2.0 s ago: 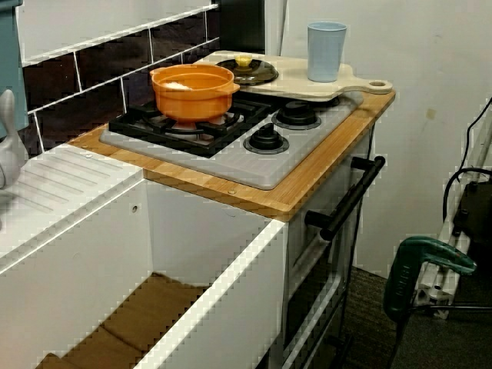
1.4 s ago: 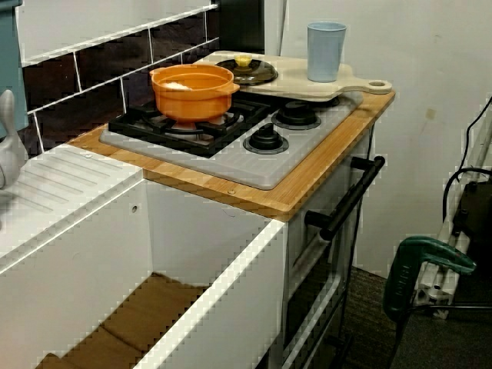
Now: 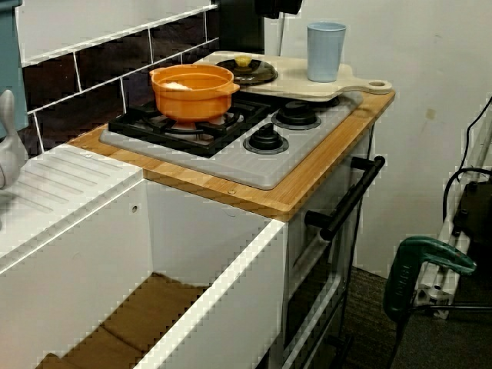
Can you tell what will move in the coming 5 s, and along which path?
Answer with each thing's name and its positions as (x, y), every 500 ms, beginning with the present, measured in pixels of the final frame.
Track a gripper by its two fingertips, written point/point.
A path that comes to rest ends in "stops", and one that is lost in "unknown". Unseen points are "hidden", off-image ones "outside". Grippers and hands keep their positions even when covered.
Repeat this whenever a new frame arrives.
black robot gripper: (267, 16)/(289, 12) (256, 27)/(277, 21) (245, 37)/(266, 31) (235, 47)/(256, 40) (224, 58)/(247, 49) (226, 66)/(248, 57) (230, 71)/(251, 63) (239, 72)/(256, 64) (238, 67)/(256, 59) (234, 62)/(253, 55) (232, 66)/(249, 59)

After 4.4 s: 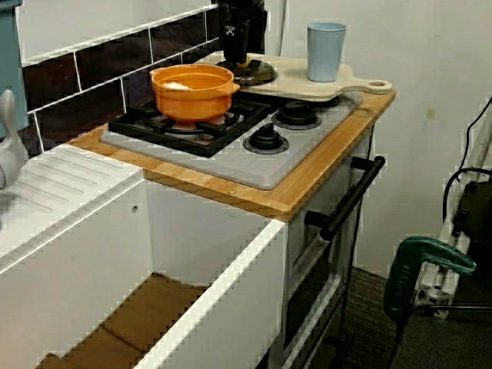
glass lid with yellow knob: (244, 72) (244, 72) (244, 72) (247, 69) (250, 66) (250, 58) (249, 47) (245, 37) (232, 37) (219, 36) (206, 45)
black robot gripper: (234, 62)/(254, 54) (232, 65)/(250, 58) (230, 69)/(246, 62) (234, 66)/(250, 60) (238, 63)/(253, 57) (238, 54)/(254, 49) (237, 43)/(253, 38) (234, 33)/(250, 28) (221, 30)/(237, 26) (209, 28)/(224, 24) (195, 38)/(209, 33)

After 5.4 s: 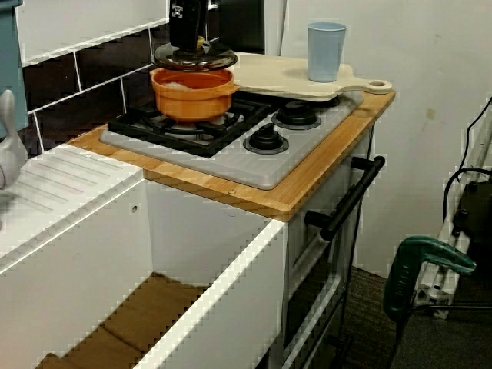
glass lid with yellow knob: (195, 55) (196, 59) (195, 59) (196, 62) (196, 63) (195, 64) (195, 65) (194, 66) (194, 71) stops
black robot gripper: (183, 48)/(198, 42) (185, 51)/(199, 45) (184, 52)/(198, 45) (184, 54)/(198, 48) (184, 56)/(198, 49) (184, 56)/(198, 50) (184, 57)/(198, 51) (183, 58)/(198, 51) (180, 59)/(198, 51) (187, 55)/(206, 46) (200, 47)/(219, 39)

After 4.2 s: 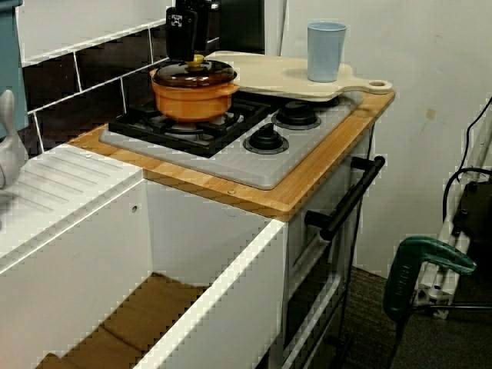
black robot gripper: (179, 59)/(198, 51) (192, 52)/(212, 44) (205, 44)/(225, 36) (217, 36)/(238, 29) (250, 25)/(270, 19) (288, 13)/(307, 8) (319, 9)/(337, 4) (338, 17)/(354, 12) (357, 25)/(371, 19) (368, 35)/(381, 29) (373, 46)/(385, 40)

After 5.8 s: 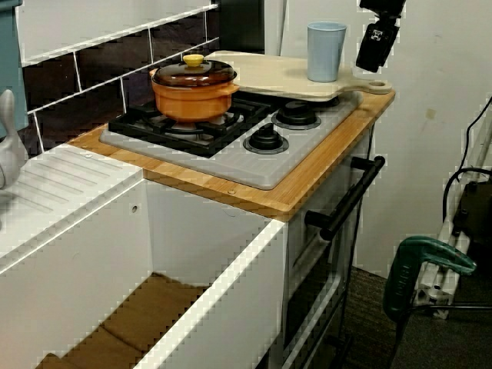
light blue cup: (325, 52) (325, 52) (325, 51) (325, 51) (313, 50) (297, 50) (282, 49) (271, 48) (259, 47) (248, 47) (236, 46)
black robot gripper: (367, 69)/(376, 64) (363, 77)/(372, 73) (354, 82)/(362, 78) (338, 80)/(346, 76) (323, 79)/(331, 75) (309, 78)/(317, 74) (294, 77)/(302, 73) (282, 76)/(292, 72) (271, 75)/(281, 70) (260, 74)/(270, 70) (248, 74)/(259, 69)

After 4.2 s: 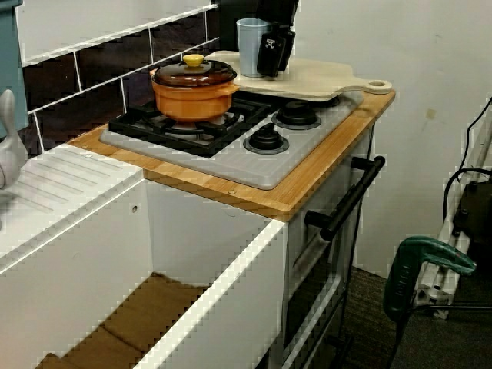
light blue cup: (254, 47) (243, 47) (231, 46) (223, 46) (217, 47) stops
black robot gripper: (267, 75)/(277, 70) (255, 74)/(266, 70) (244, 74)/(254, 69) (237, 73)/(248, 68) (233, 72)/(244, 66) (241, 60)/(252, 55) (240, 46)/(252, 41) (227, 27)/(239, 23) (214, 8)/(227, 5) (208, 20)/(220, 14) (204, 27)/(215, 19)

